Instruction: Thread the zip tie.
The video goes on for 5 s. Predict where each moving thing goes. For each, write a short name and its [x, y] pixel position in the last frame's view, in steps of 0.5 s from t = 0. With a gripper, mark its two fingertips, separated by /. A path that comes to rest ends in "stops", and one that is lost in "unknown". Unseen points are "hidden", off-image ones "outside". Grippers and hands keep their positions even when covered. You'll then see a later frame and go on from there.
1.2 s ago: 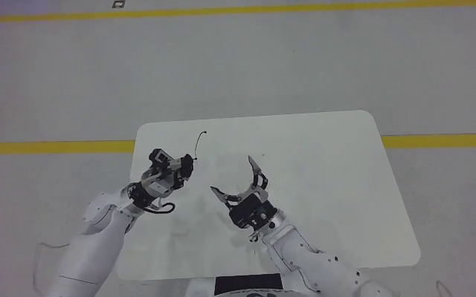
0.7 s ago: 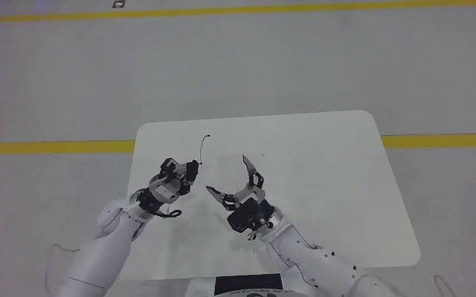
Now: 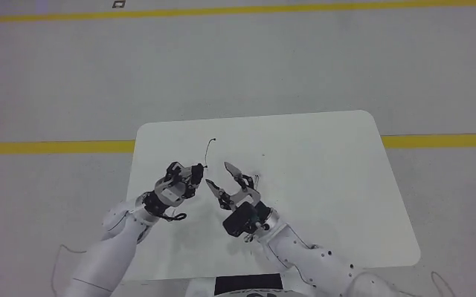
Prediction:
black zip tie: [207, 151] [209, 150] [210, 150] [210, 151] [209, 151] [207, 151] [208, 155] [209, 160] [211, 163] [213, 166] [213, 166]
robot's right gripper: [205, 183]/[227, 162] [205, 182]/[223, 164] [208, 178]/[221, 165] [207, 177]/[219, 164] [207, 173]/[214, 166] [208, 172]/[214, 166] [213, 169]/[213, 169] [218, 168]/[218, 168] [223, 168]/[223, 168] stops

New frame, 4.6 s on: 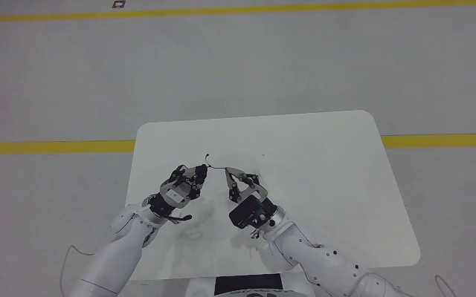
black zip tie: [213, 166] [213, 166] [216, 168] [218, 169] [220, 170] [221, 171] [222, 172] [223, 172] [224, 174] [227, 167] [227, 167]
robot's right gripper: [225, 168]/[226, 168] [226, 168]/[226, 167] [228, 171]/[228, 170] [229, 172]/[229, 172] [229, 173]/[229, 173] [229, 174]/[230, 173] [230, 174]/[231, 174] [231, 175]/[232, 175] [230, 178]/[231, 178] [232, 181]/[232, 181] [223, 195]/[246, 174]

